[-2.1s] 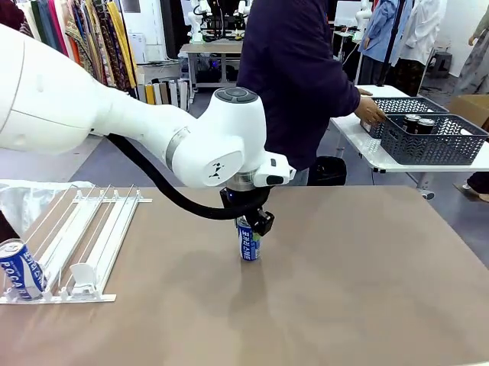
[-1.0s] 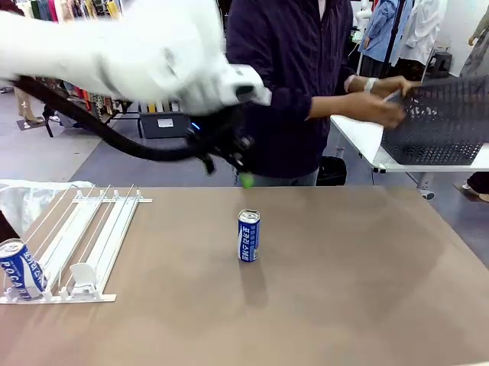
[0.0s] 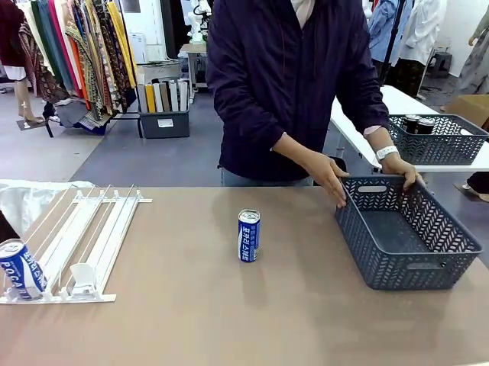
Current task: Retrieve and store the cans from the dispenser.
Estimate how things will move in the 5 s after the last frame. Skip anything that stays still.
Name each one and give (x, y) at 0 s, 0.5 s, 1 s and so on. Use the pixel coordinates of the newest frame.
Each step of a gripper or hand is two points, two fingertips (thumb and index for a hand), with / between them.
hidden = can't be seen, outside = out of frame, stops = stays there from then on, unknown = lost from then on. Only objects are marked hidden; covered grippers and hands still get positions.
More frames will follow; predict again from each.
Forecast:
blue Pocari Sweat can: (248, 236) (248, 236) (248, 236) (248, 236) (248, 236) (250, 236) (332, 183) (381, 194) (391, 208) stops
hand on the left: (348, 175)/(345, 200) (260, 184)/(256, 200) (200, 190)/(196, 201) (197, 187)/(193, 198) (226, 186)/(223, 197) (257, 202)/(261, 210) (329, 161)/(342, 159) (383, 176)/(399, 177) (339, 189)/(348, 196) (241, 185)/(237, 195) (203, 187)/(199, 198)
hand on the right: (405, 188)/(423, 183) (339, 187)/(349, 191) (296, 187)/(302, 196) (292, 187)/(298, 197) (295, 187)/(301, 197) (306, 187)/(313, 196) (326, 187)/(332, 195) outside outside (313, 185)/(318, 194) (299, 187)/(306, 197)
robot's left gripper: outside outside outside outside outside (12, 214)/outside (20, 233)/outside (28, 252)/outside (31, 258)/outside (31, 260)/(0, 260) (28, 262)/(6, 261)

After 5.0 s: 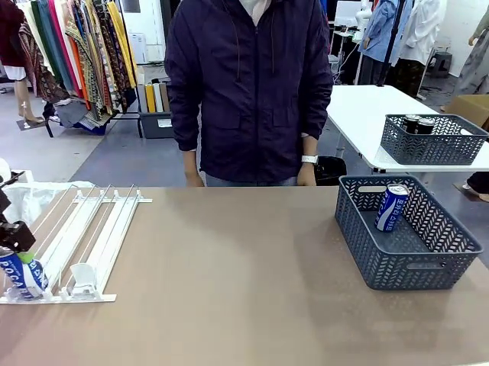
blue Pocari Sweat can: (23, 270) (18, 255) (3, 170) (5, 165) (40, 174) (111, 197) (181, 219) (238, 236) (239, 236) (241, 236) (260, 226)
hand on the left: (203, 187)/(199, 198) (206, 189)/(202, 201) (215, 188)/(212, 200) (243, 187)/(239, 199) (244, 187)/(240, 199) outside outside outside outside (265, 171)/(265, 184) (261, 204)/(271, 215)
hand on the right: (299, 187)/(306, 197) (302, 189)/(308, 199) (311, 189)/(316, 199) (328, 190)/(333, 200) (333, 192)/(337, 202) (326, 192)/(331, 202) (320, 191)/(324, 202) (315, 191)/(320, 201) (316, 190)/(320, 201) (316, 190)/(321, 201) (319, 189)/(324, 199)
robot's left gripper: (28, 262)/(6, 261) (23, 247)/(1, 245) outside outside (68, 167)/(49, 160) (220, 215)/(205, 204) (245, 226)/(232, 215) (246, 238)/(233, 226) (250, 234)/(230, 215) (230, 189)/(207, 175) (47, 149)/(31, 162)

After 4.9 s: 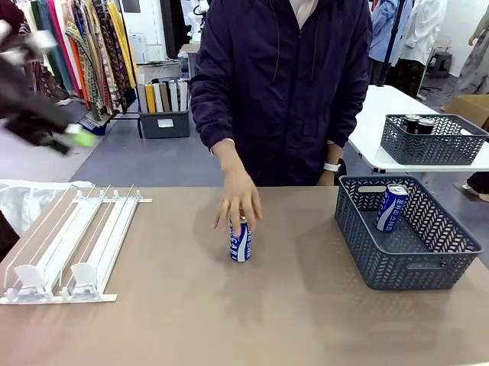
blue Pocari Sweat can: (391, 208) (391, 208) (391, 208) (391, 208) (391, 208) (391, 208) (397, 186) (404, 159) (407, 119) (402, 88) (391, 113)
blue Pocari Sweat can: (241, 236) (335, 190) (371, 216) (373, 217) (373, 217) (373, 217) (382, 195) (393, 166) (406, 125) (412, 93) (401, 117)
dark gray plastic basket: (405, 232) (405, 232) (405, 232) (405, 232) (405, 232) (405, 232) (410, 206) (416, 173) (419, 128) (414, 93) (400, 117)
hand on the left: (244, 213)/(253, 228) (328, 164)/(342, 161) (380, 196)/(396, 204) (297, 176)/(292, 183) (287, 178)/(285, 184) (277, 179)/(277, 186) (312, 165)/(314, 174) (358, 147)/(361, 160) (391, 113)/(396, 125) (406, 84)/(413, 93) (390, 106)/(395, 113)
hand on the right: (318, 189)/(322, 200) (325, 187)/(330, 196) (323, 183)/(328, 192) (305, 188)/(311, 197) (317, 182)/(326, 188) (328, 176)/(341, 178) (356, 158)/(370, 156) (388, 135)/(402, 131) (390, 103)/(403, 97) (376, 71)/(388, 66) outside
robot's left gripper: (89, 145)/(71, 153) outside outside stops

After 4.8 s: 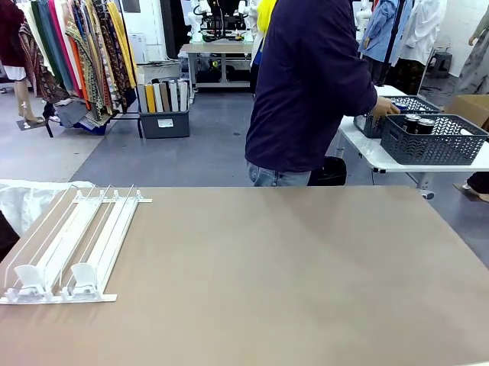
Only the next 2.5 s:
hand on the left: (393, 104)/(400, 112) (384, 108)/(388, 115) (287, 184)/(281, 195) (196, 186)/(193, 197) (202, 188)/(199, 200) (210, 188)/(206, 201)
hand on the right: outside outside (322, 175)/(323, 182) (295, 189)/(300, 199) (300, 191)/(305, 201) (306, 188)/(312, 197)

